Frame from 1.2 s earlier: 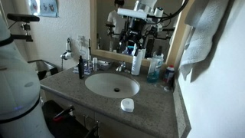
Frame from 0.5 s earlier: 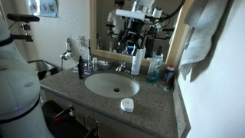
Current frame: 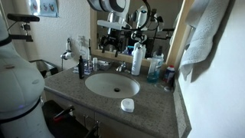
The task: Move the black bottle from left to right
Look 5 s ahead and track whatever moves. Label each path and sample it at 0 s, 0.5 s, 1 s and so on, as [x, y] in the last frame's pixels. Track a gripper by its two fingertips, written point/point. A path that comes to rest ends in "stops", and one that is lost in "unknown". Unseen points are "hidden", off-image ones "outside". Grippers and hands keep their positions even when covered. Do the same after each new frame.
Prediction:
black bottle: [81, 68] [81, 68] [81, 68] [81, 68] [81, 68] [81, 68] [81, 67] [93, 64] [107, 61] [132, 62] [148, 70]
gripper: [116, 57]/[104, 53] [101, 58]/[89, 54] [91, 59]/[79, 56] [87, 59]/[75, 56] [87, 60]/[75, 57] [86, 62]/[77, 59] [84, 62]/[80, 61] [87, 61]/[83, 60] [109, 57]/[105, 55] [133, 56]/[129, 56] [152, 64]/[147, 63]

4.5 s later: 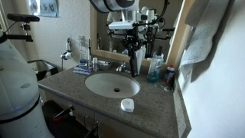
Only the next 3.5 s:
black bottle: [133, 62] [149, 70] [152, 76] [154, 78] stops
gripper: [135, 57]/[131, 56] [153, 65]/[148, 64] [155, 71]/[151, 70] [156, 73]/[153, 71] [159, 73]/[153, 71] [162, 73]/[151, 69] [150, 64]/[140, 60] [130, 52]/[120, 50]

